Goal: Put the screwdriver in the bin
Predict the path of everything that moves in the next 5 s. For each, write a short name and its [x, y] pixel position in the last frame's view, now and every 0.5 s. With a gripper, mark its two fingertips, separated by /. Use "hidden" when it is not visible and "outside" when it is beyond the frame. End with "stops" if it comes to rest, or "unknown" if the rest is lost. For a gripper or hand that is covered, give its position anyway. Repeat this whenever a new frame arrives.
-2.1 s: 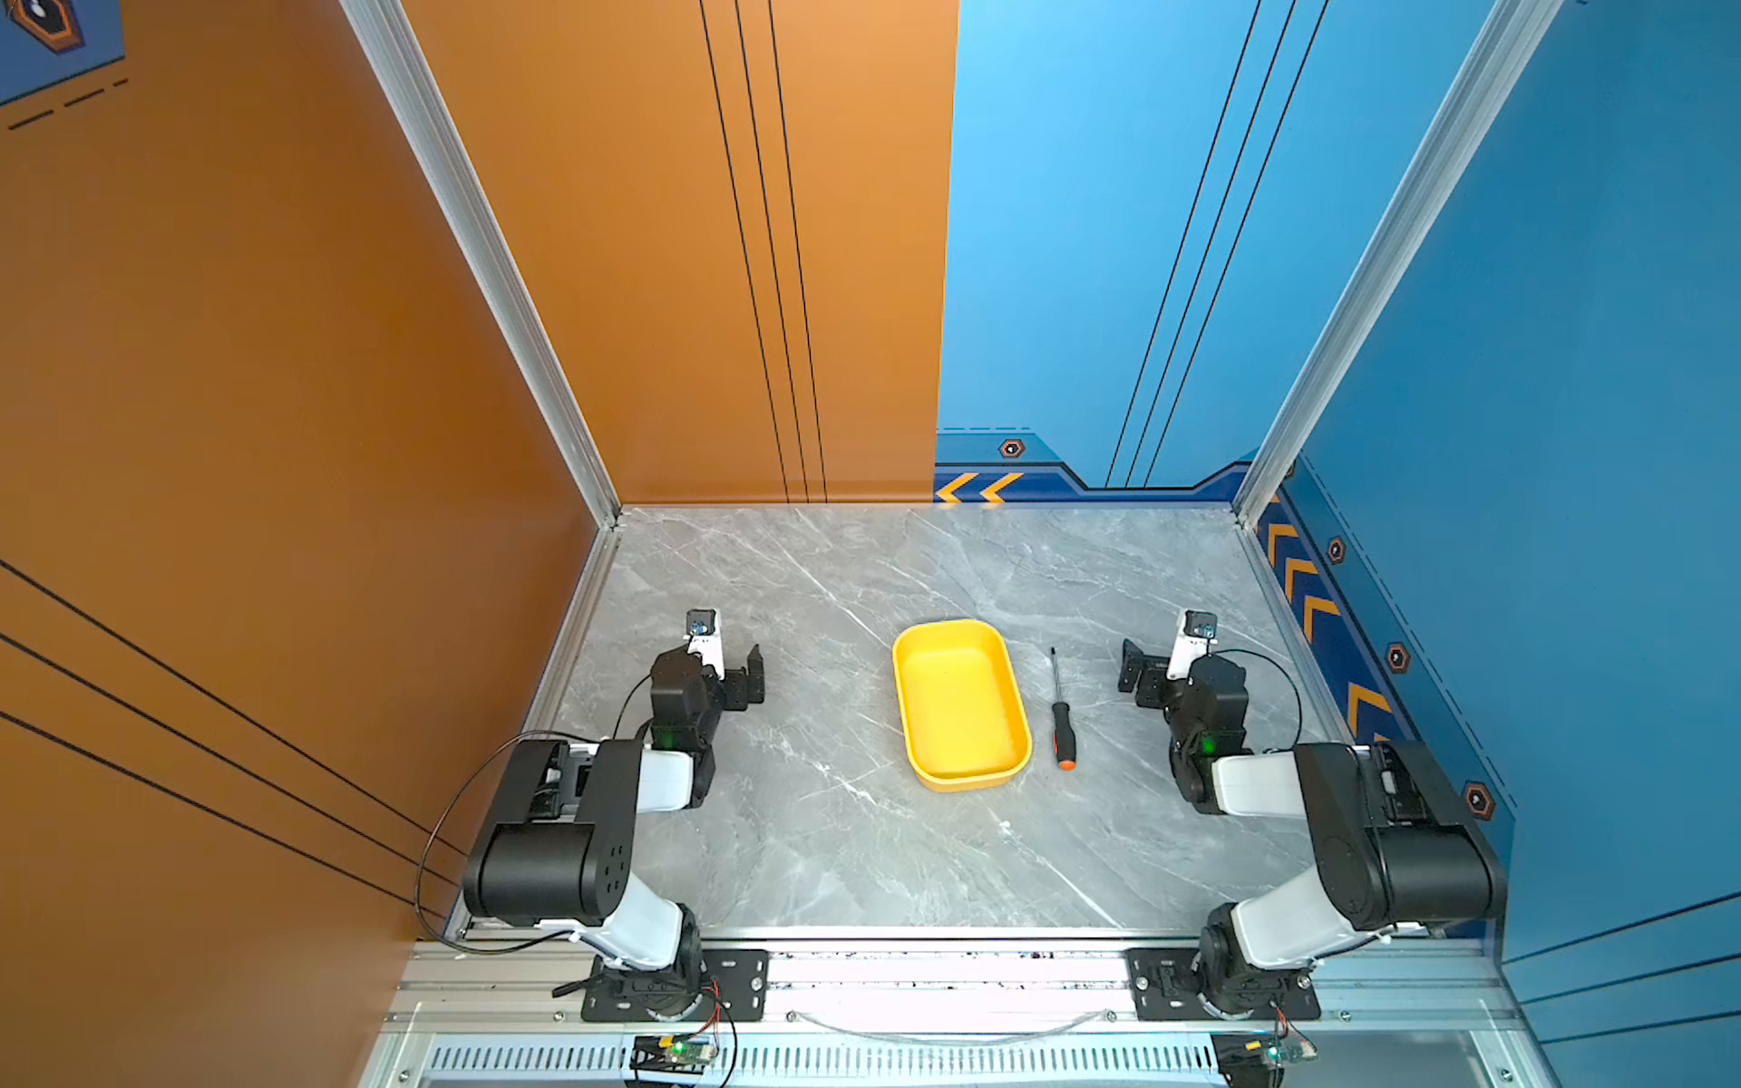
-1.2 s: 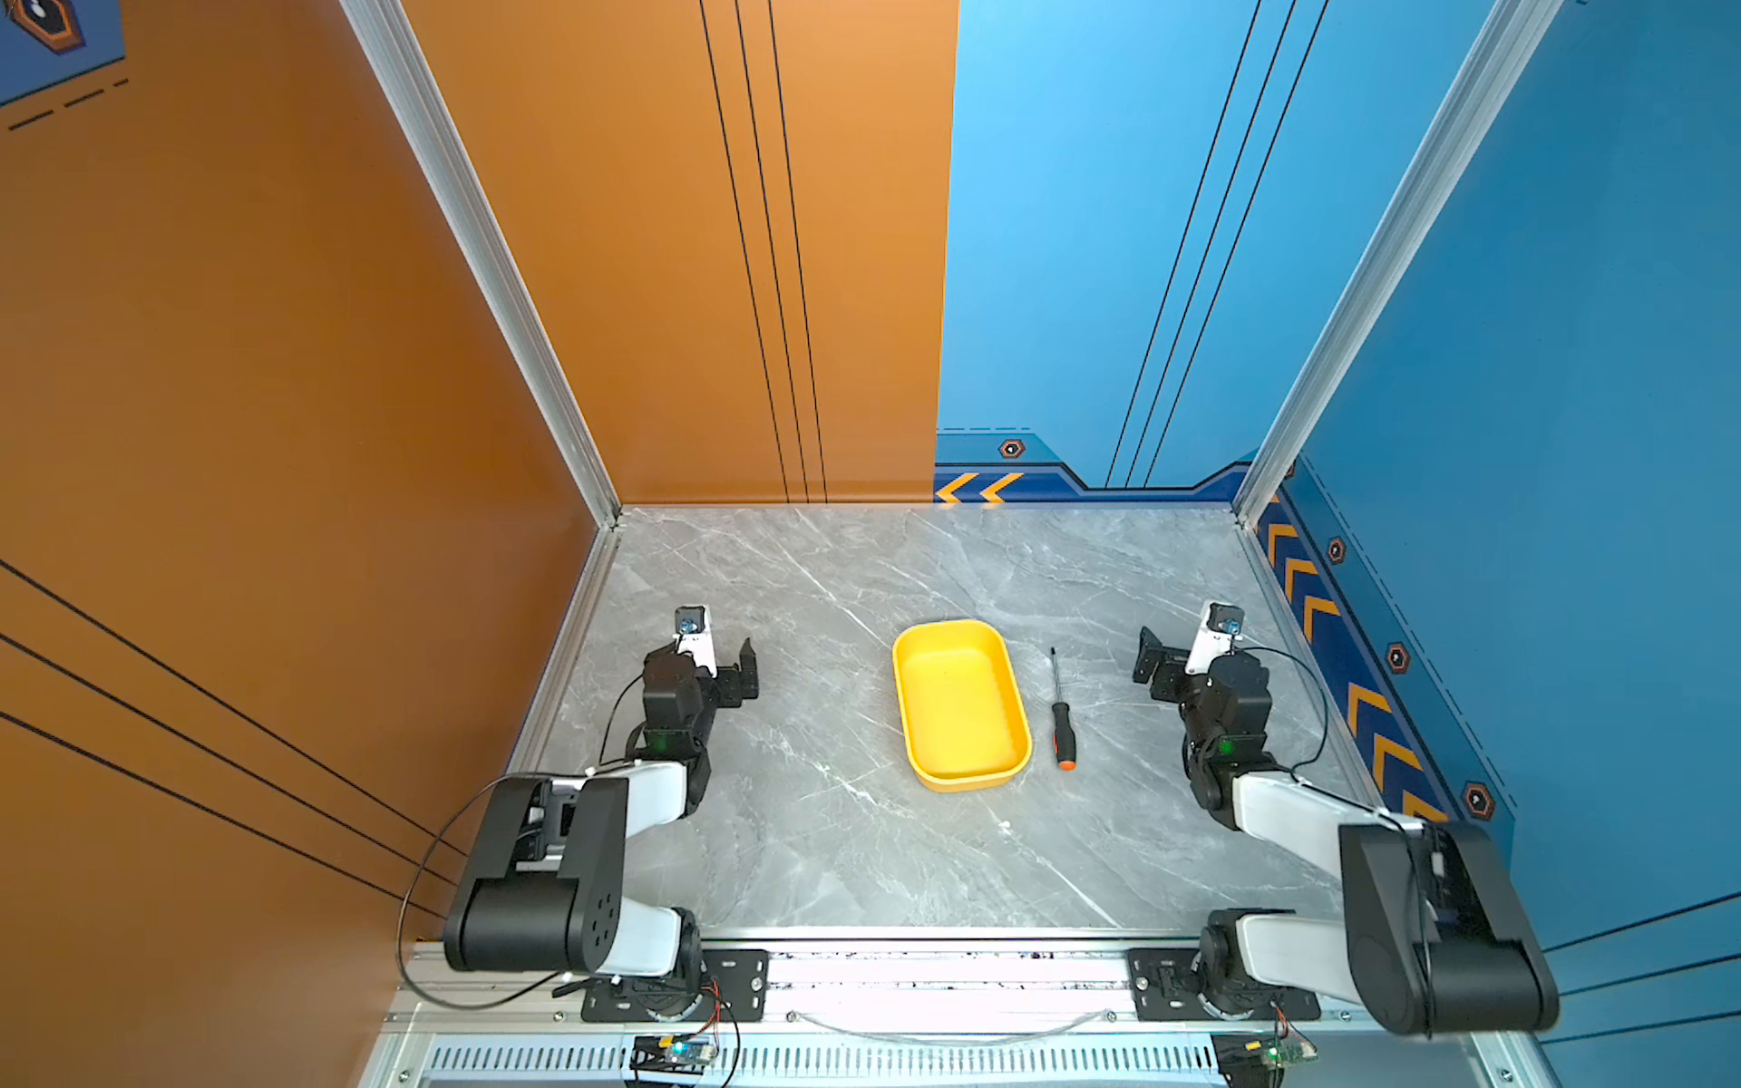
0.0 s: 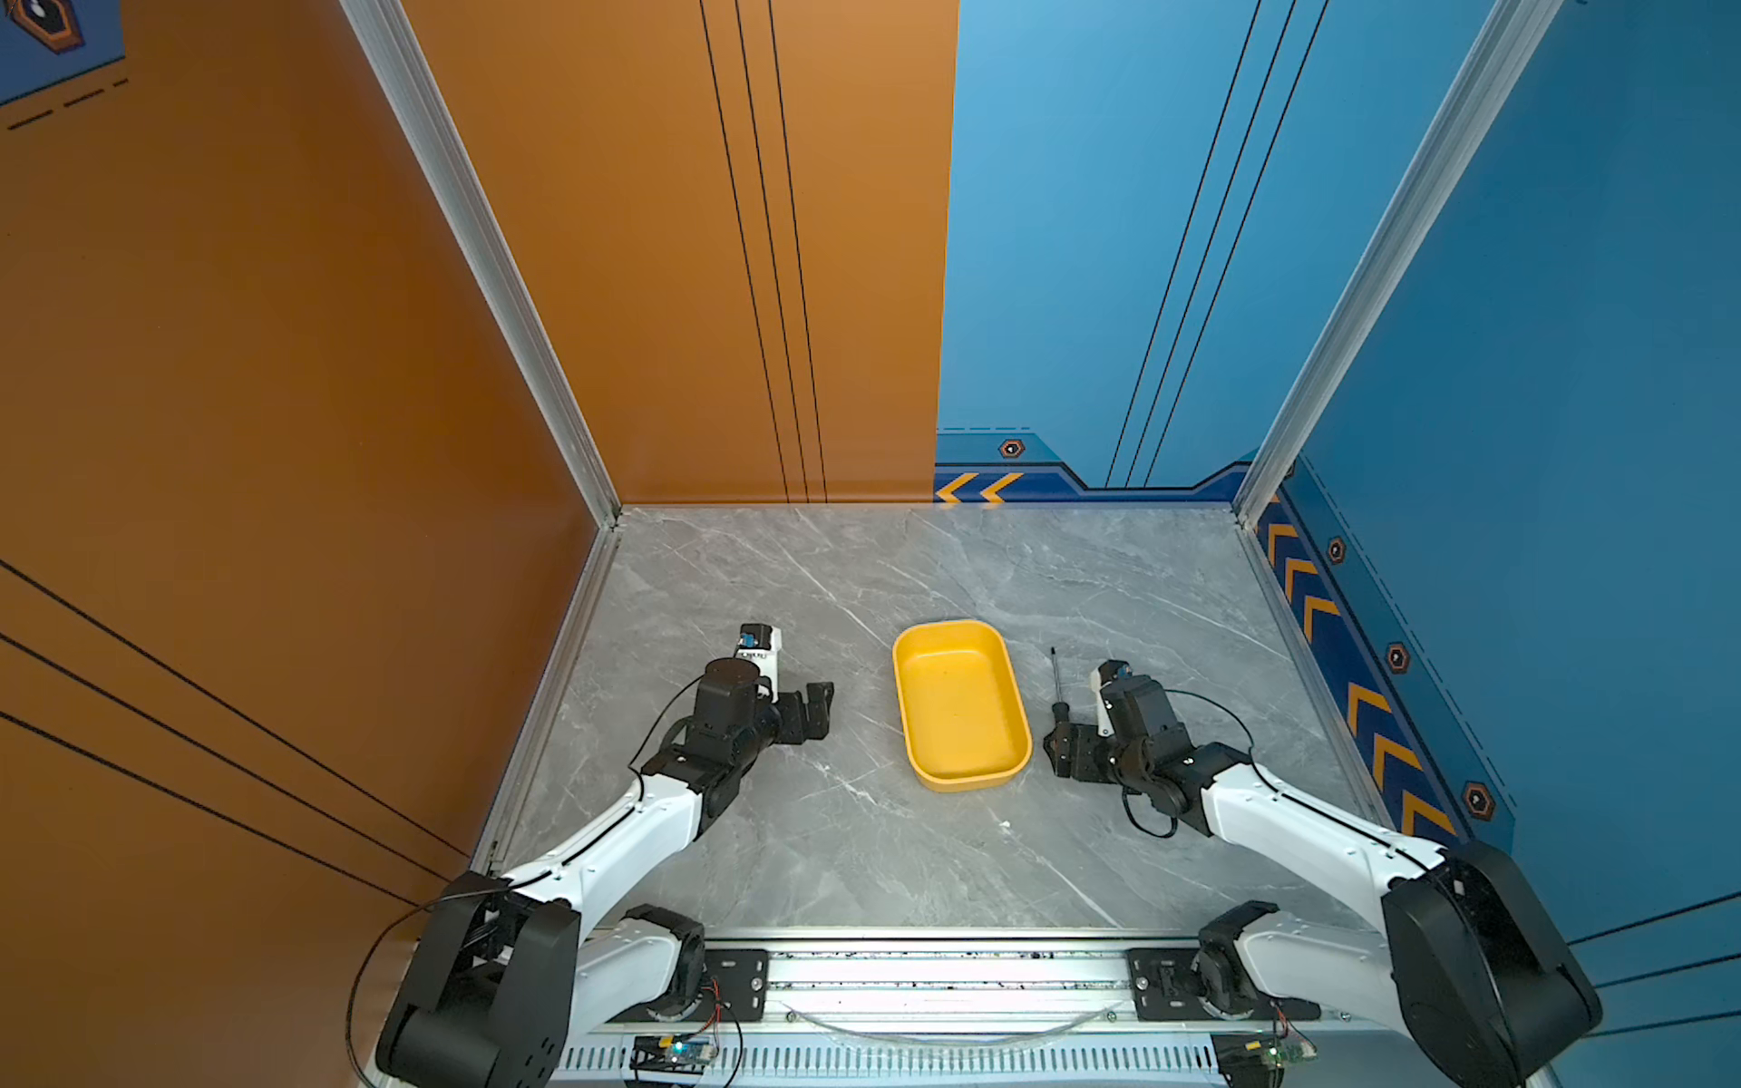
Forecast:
black and orange screwdriver: [1061, 713] [1061, 713] [1061, 713] [1060, 709] [1064, 697] [1077, 668] [1070, 649] [1015, 660] [991, 678] [980, 685] [973, 698]
right gripper: [1047, 734]/[1058, 762] [1049, 732]/[1060, 756] [1050, 729]/[1061, 751] [1053, 730]/[1069, 741] [1058, 720]/[1074, 731] [1070, 695]/[1084, 706] [1060, 679]/[1076, 693] [1007, 693]/[1023, 706] [983, 710]/[999, 721] [973, 714]/[989, 725] [967, 722]/[984, 730]

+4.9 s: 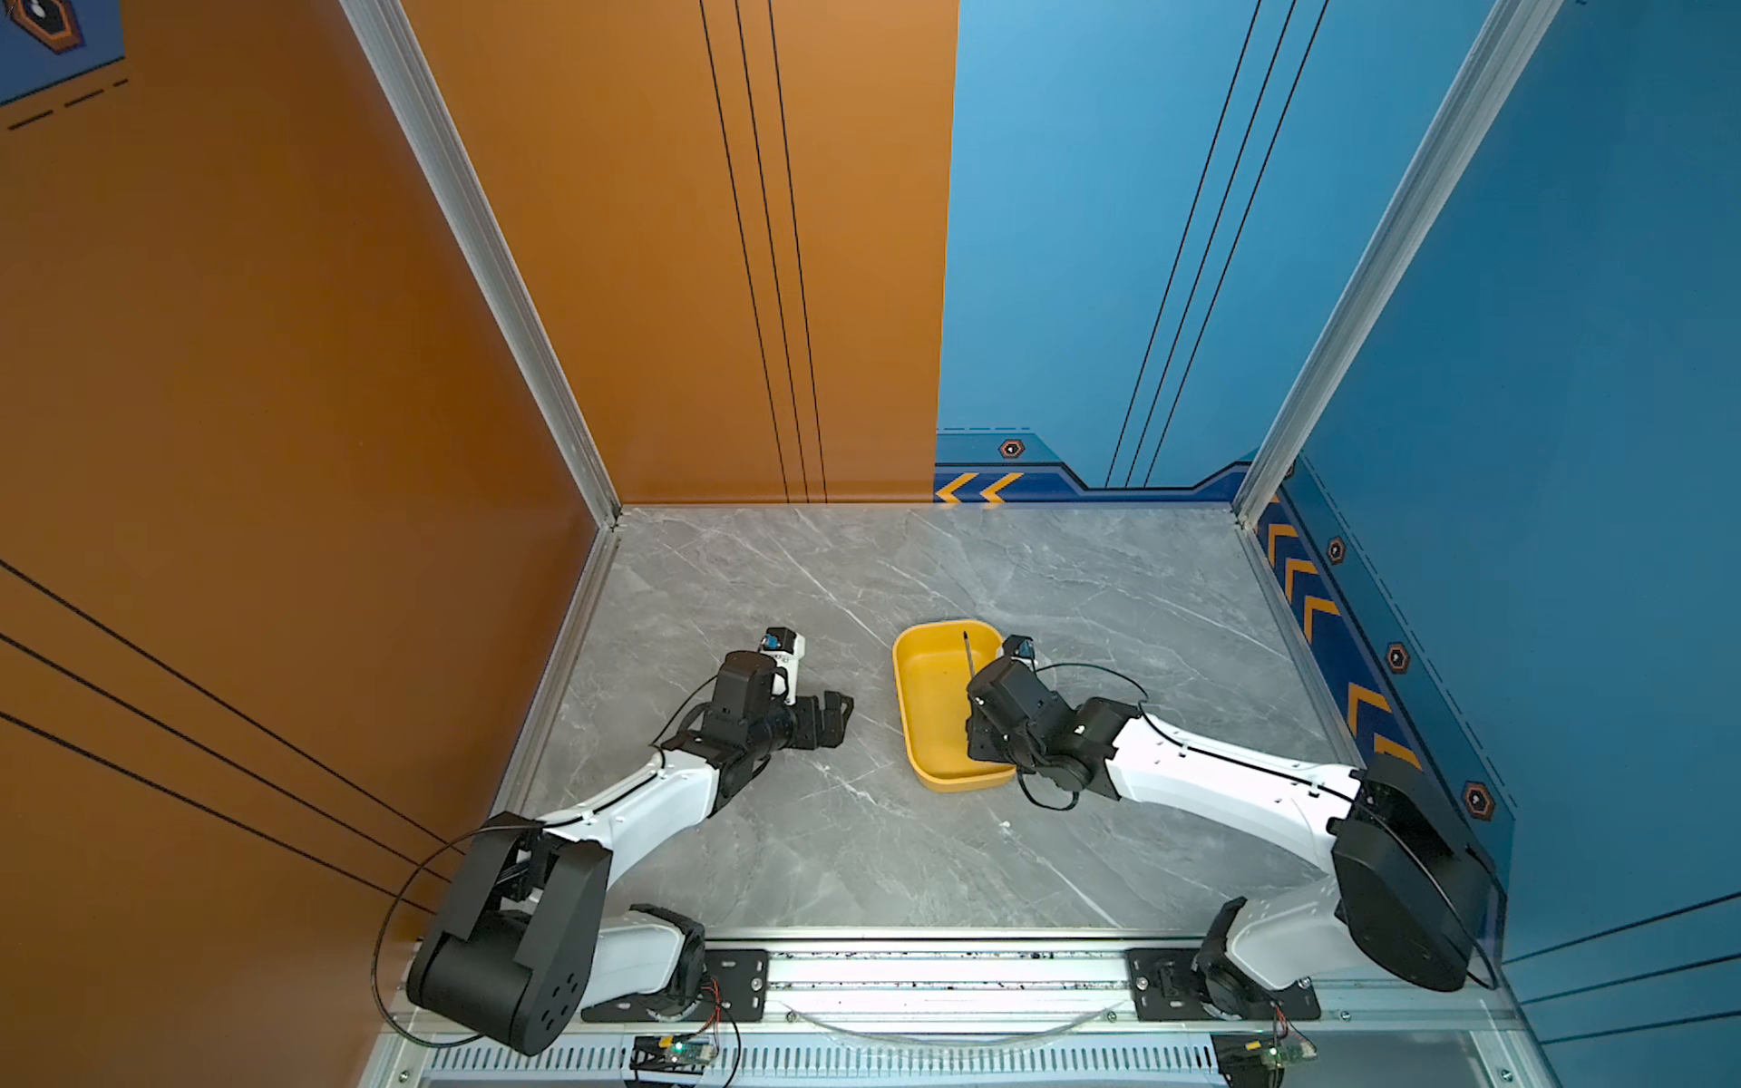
right gripper: [969, 721]/[985, 729] [963, 726]/[979, 734] [955, 726]/[971, 735] [952, 729]/[971, 737] [951, 732]/[971, 738] [948, 735]/[972, 741] [943, 735]/[973, 740] [946, 722]/[973, 730] [981, 700]/[1002, 717] [1061, 691]/[1075, 714] [1112, 681]/[1120, 711]

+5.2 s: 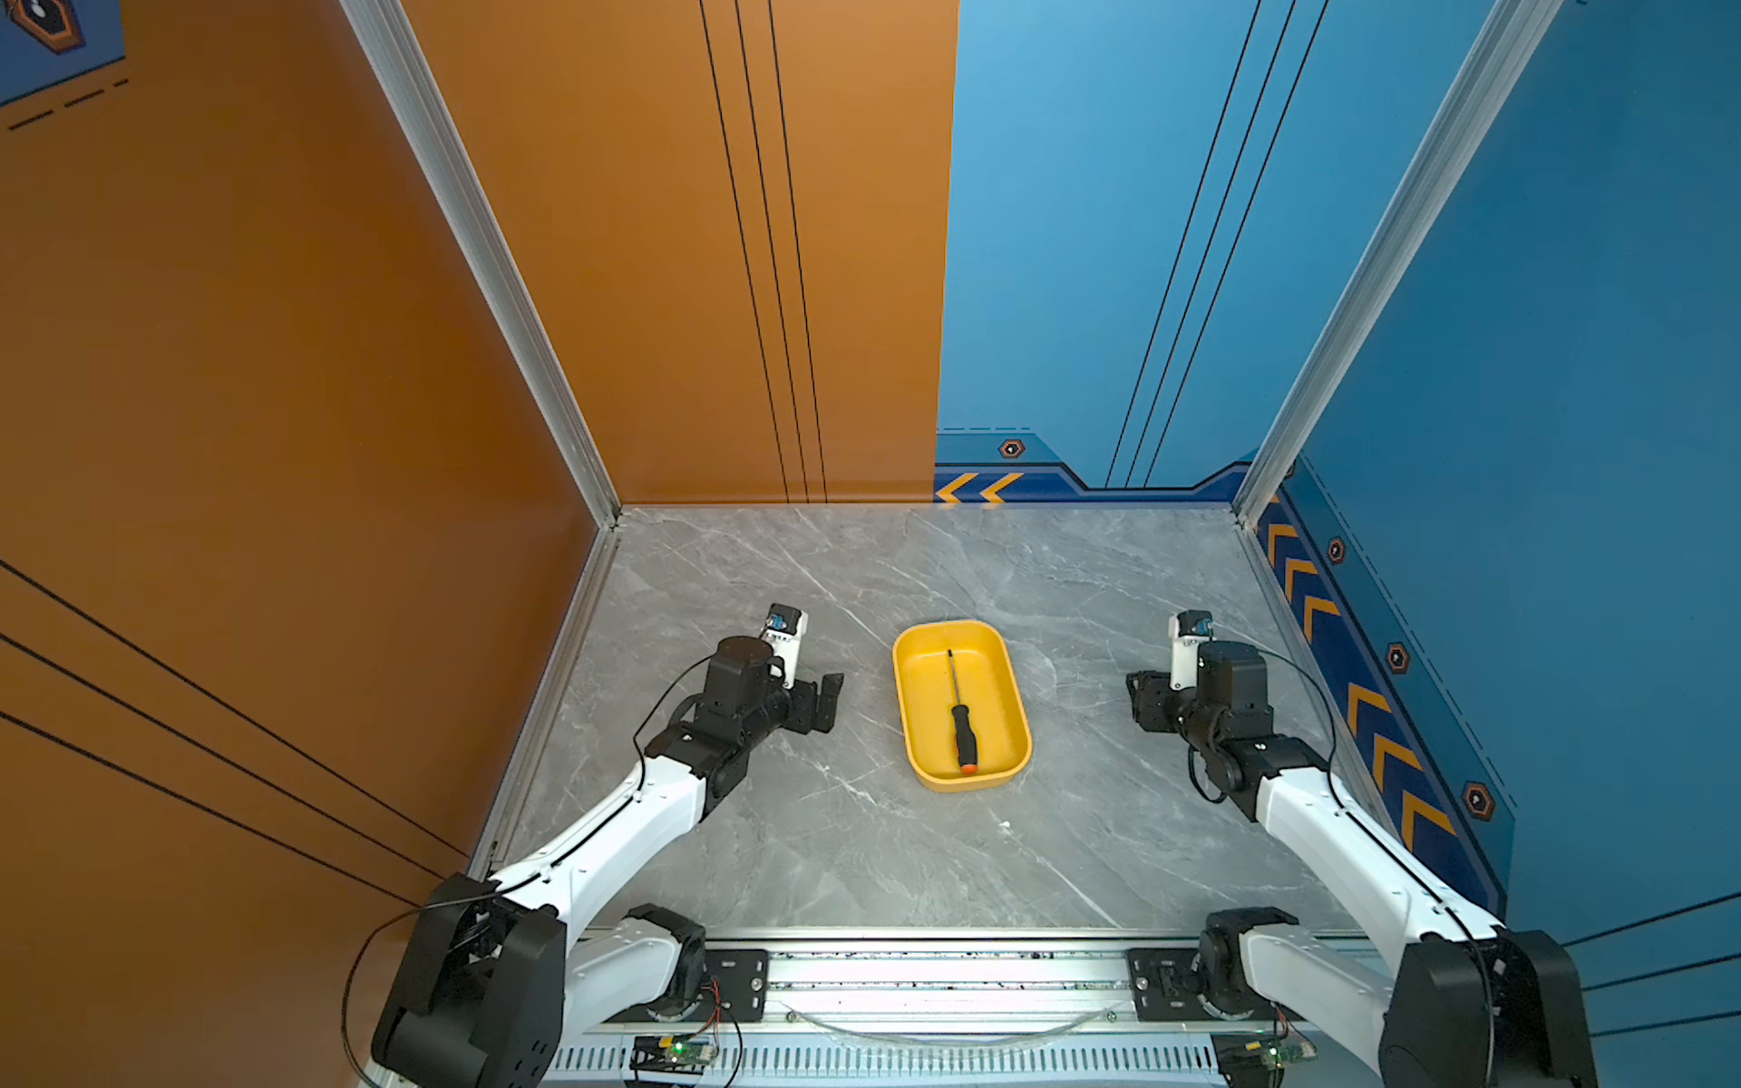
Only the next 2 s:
left gripper: [841, 675]/[830, 715] [795, 667]/[792, 707] [766, 659]/[766, 697] stops
right gripper: [1129, 677]/[1134, 710] [1142, 666]/[1143, 703] [1140, 656]/[1140, 694] [1129, 651]/[1129, 689] [1121, 640]/[1121, 678]

